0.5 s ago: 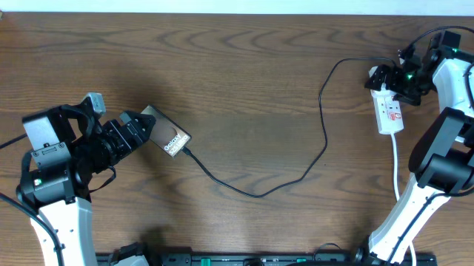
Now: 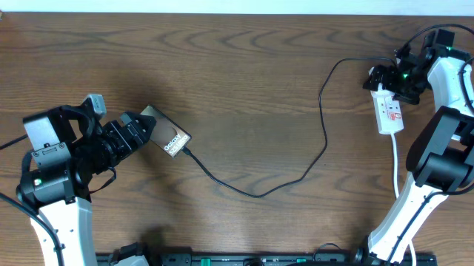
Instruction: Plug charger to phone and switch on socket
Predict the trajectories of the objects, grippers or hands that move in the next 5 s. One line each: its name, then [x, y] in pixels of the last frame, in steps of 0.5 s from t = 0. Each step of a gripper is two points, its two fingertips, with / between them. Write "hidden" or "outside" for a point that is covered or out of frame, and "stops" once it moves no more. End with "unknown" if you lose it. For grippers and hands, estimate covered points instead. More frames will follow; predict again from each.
robot's left gripper: [133, 133]/[154, 119] [132, 134]/[154, 119] [132, 134]/[155, 119] [132, 134]/[155, 119] [136, 151]/[168, 146] [120, 133]/[156, 135] [125, 147]/[157, 146] [126, 151]/[158, 148] stops
robot's right gripper: [364, 86]/[392, 96] [379, 70]/[411, 83] [396, 62]/[434, 75] [396, 62]/[434, 75] [396, 62]/[434, 76] [396, 62]/[434, 76] [396, 62]/[434, 76] [396, 62]/[434, 76] [396, 62]/[434, 76] [392, 57]/[436, 67] [419, 127]/outside

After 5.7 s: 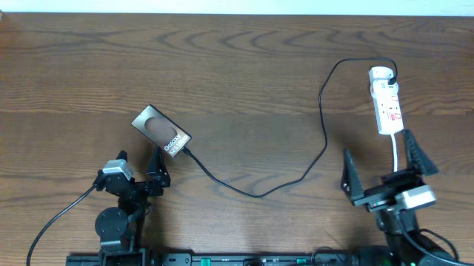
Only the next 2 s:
robot's right gripper: [345, 149]/[398, 132] [328, 154]/[368, 145] stops

